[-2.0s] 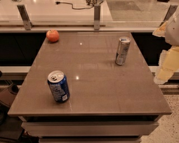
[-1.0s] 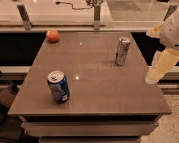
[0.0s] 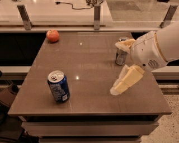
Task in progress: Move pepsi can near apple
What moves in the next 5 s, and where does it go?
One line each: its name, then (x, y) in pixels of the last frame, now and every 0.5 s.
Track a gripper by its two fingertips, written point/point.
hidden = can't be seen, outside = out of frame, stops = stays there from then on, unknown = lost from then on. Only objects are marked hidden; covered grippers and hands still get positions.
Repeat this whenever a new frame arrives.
robot gripper: (112, 92)/(116, 44) (93, 93)/(101, 47) (86, 92)/(96, 46) (84, 92)/(94, 48) (81, 97)/(90, 55) (78, 101)/(86, 61) (74, 104)/(83, 64) (70, 104)/(79, 63) (65, 105)/(76, 62) (58, 105)/(70, 65) (52, 103)/(64, 68)

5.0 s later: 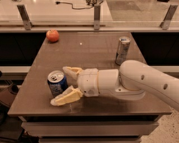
blue pepsi can: (59, 87) (58, 86) (58, 86) (57, 84) (60, 74) (67, 59) (77, 44) (82, 33) (82, 29) (80, 27) (75, 23)
robot gripper: (52, 103)/(64, 68) (51, 95)/(60, 72) (50, 92)/(59, 74) (49, 92)/(58, 72) (52, 80)/(62, 62) (59, 63)/(70, 48) (69, 47)/(81, 34) (72, 35)/(86, 22) (72, 32)/(86, 19) (70, 30)/(83, 18) (66, 25)/(78, 15)

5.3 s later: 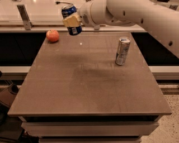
blue pepsi can: (72, 20) (71, 22) (71, 25) (69, 28) (67, 32) (66, 33) (68, 33) stops
robot gripper: (63, 21)/(74, 13) (63, 24)/(73, 16) (63, 26)/(73, 20) (61, 29)/(71, 24) (59, 32)/(69, 28) (58, 32)/(68, 29) (61, 33)/(70, 29) (61, 33)/(71, 29) (62, 33)/(71, 30) (62, 33)/(72, 30) (61, 34)/(73, 29)

